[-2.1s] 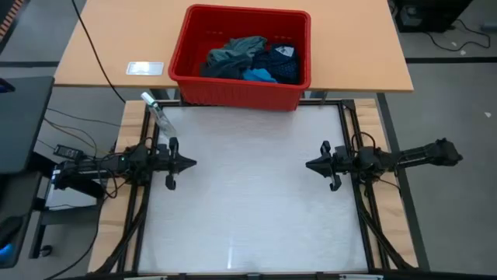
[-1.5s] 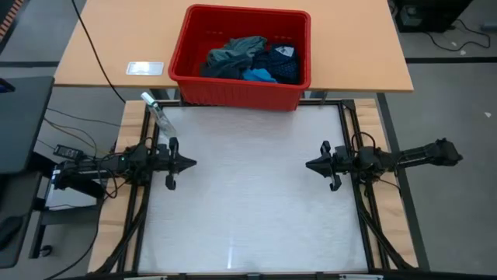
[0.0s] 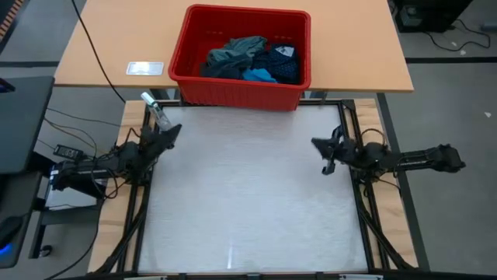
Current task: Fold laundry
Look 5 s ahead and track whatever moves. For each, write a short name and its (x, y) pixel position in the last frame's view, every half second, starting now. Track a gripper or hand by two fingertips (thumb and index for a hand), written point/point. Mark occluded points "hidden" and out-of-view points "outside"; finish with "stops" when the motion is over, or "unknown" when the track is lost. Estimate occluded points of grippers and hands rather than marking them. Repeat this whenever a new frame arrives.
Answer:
navy blue shorts: (231, 68) (231, 68) (231, 68) (231, 68) (231, 68) (232, 68) (232, 67) (239, 47) (228, 143) (254, 155) (275, 164)
bright blue garment: (259, 76) (259, 76) (259, 76) (259, 76) (259, 76) (259, 76) (259, 76) (257, 74) (249, 72) stops
human hand: outside outside outside (194, 264)/(180, 250) (201, 256)/(186, 242) (207, 246)/(192, 231) (205, 241)/(194, 226) outside outside outside outside
robot's left gripper: (183, 126)/(183, 125) (190, 125)/(190, 125) (197, 95)/(202, 96) (206, 64)/(213, 66) (218, 56)/(226, 60) (226, 63)/(232, 70) (229, 59)/(230, 59) (228, 27)/(228, 27) (242, 114)/(242, 114) (255, 153)/(257, 155) (238, 160)/(244, 166)
robot's right gripper: (312, 137)/(313, 135) (307, 129)/(307, 129) (289, 101)/(290, 100) (277, 104)/(278, 103) (284, 89)/(289, 88) (286, 86)/(291, 85) (289, 82)/(292, 82) (289, 76)/(289, 76) (284, 97)/(284, 96) (294, 124)/(295, 123) (291, 141)/(292, 140)

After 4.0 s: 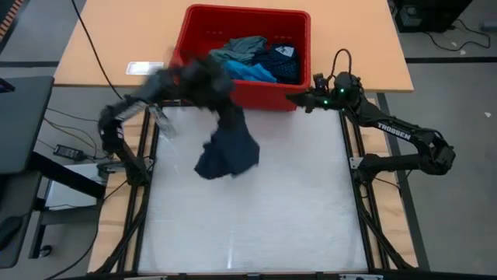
navy blue shorts: (228, 143) (254, 155) (275, 164) (275, 165) (275, 166) (279, 173) (288, 189) (282, 190) (280, 190) (280, 190) (278, 185)
robot's left gripper: (242, 114)/(242, 114) (255, 153)/(257, 155) (238, 160)/(244, 166) (237, 150)/(242, 155) (241, 134)/(247, 136) (248, 139)/(250, 140) (256, 161)/(256, 161) (253, 156)/(253, 157) (251, 156)/(251, 156) stops
robot's right gripper: (284, 97)/(284, 96) (294, 124)/(295, 123) (291, 141)/(292, 140) (296, 184)/(296, 183) (296, 155)/(299, 153) (294, 150)/(299, 147) (290, 156)/(295, 154) (282, 165)/(285, 163) (281, 155)/(281, 154) (283, 157)/(285, 156) (273, 169)/(275, 167)

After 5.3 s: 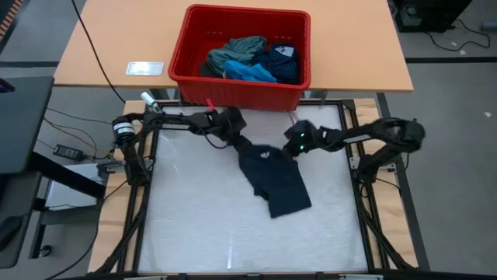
navy blue shorts: (275, 178) (269, 134) (265, 154) (262, 164) (262, 169) (261, 170) stops
robot's left gripper: (247, 144)/(247, 145) (243, 117)/(243, 118) (238, 170)/(239, 172) (236, 184)/(236, 185) (234, 191)/(234, 191) (234, 191)/(234, 196) (229, 191)/(228, 202) (227, 187)/(227, 192) (232, 182)/(231, 195) (236, 185)/(235, 197) (232, 179)/(232, 180)
robot's right gripper: (275, 152)/(276, 152) (286, 130)/(287, 129) (288, 177)/(291, 172) (274, 175)/(277, 171) (282, 208)/(284, 203) (274, 187)/(277, 180) (273, 191)/(275, 185) (275, 187)/(275, 187) (280, 186)/(280, 185) (280, 186)/(280, 186) (281, 173)/(281, 173)

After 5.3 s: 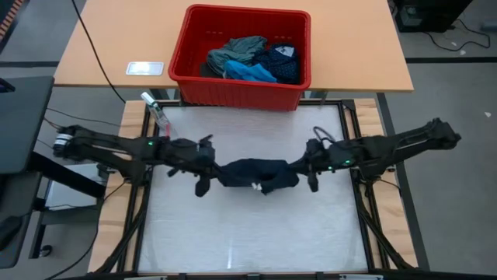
navy blue shorts: (258, 173) (253, 198) (248, 198) (245, 199) (248, 203) (251, 207) (256, 184) (262, 160) (265, 149) (260, 180) (259, 184)
robot's left gripper: (227, 175)/(227, 176) (223, 188)/(223, 189) (224, 192)/(224, 192) (220, 189)/(220, 189) (217, 188)/(217, 189) (218, 183)/(218, 184) (219, 177)/(220, 177) (239, 144)/(240, 144) (234, 159)/(234, 160) (230, 203)/(231, 205) (229, 202)/(230, 207)
robot's right gripper: (287, 169)/(287, 169) (291, 182)/(292, 178) (272, 188)/(276, 182) (254, 180)/(257, 176) (269, 189)/(273, 185) (261, 192)/(264, 185) (268, 177)/(268, 177) (292, 133)/(292, 132) (295, 160)/(295, 159) (293, 211)/(296, 205) (277, 198)/(281, 193)

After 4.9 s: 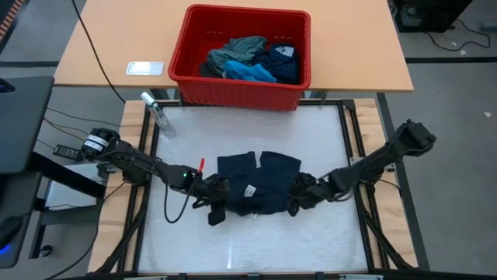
navy blue shorts: (259, 184) (260, 187) (261, 191) (261, 193) (258, 203) (259, 208) (253, 187) (250, 176) (258, 184) (264, 194) (262, 192)
robot's left gripper: (229, 203)/(229, 208) (228, 205)/(229, 211) (226, 208)/(226, 213) (225, 207)/(225, 213) (228, 210)/(228, 211) (219, 202)/(219, 202) (216, 181)/(216, 181) (224, 186)/(225, 186) (213, 205)/(218, 207) (229, 185)/(234, 191) (236, 175)/(240, 180)
robot's right gripper: (281, 198)/(285, 193) (283, 234)/(284, 231) (274, 218)/(276, 212) (270, 223)/(273, 218) (275, 200)/(275, 200) (290, 192)/(290, 191) (278, 148)/(283, 144) (264, 184)/(266, 178) (269, 216)/(270, 211) (293, 227)/(295, 223) (289, 219)/(291, 217)

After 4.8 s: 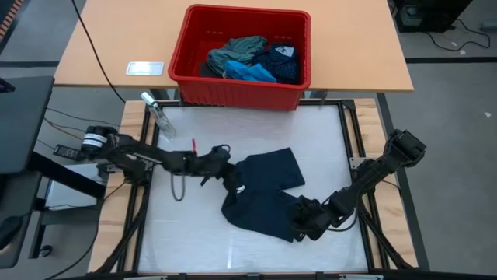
navy blue shorts: (264, 194) (259, 189) (259, 188) (259, 188) (261, 194) (263, 189) (265, 171) (267, 163) stops
robot's left gripper: (237, 168)/(242, 174) (232, 167)/(236, 172) (229, 177)/(229, 186) (226, 199)/(220, 213) (223, 206)/(222, 210) (223, 198)/(223, 199) (235, 155)/(235, 156) (239, 141)/(240, 142) (241, 128)/(246, 134) (243, 136)/(246, 144) (240, 152)/(238, 162)
robot's right gripper: (290, 224)/(293, 221) (301, 222)/(303, 219) (288, 237)/(289, 232) (284, 239)/(283, 227) (282, 234)/(282, 232) (289, 210)/(289, 209) (298, 175)/(298, 175) (294, 156)/(296, 155) (294, 156)/(297, 156) (296, 153)/(299, 152) (286, 175)/(288, 170)

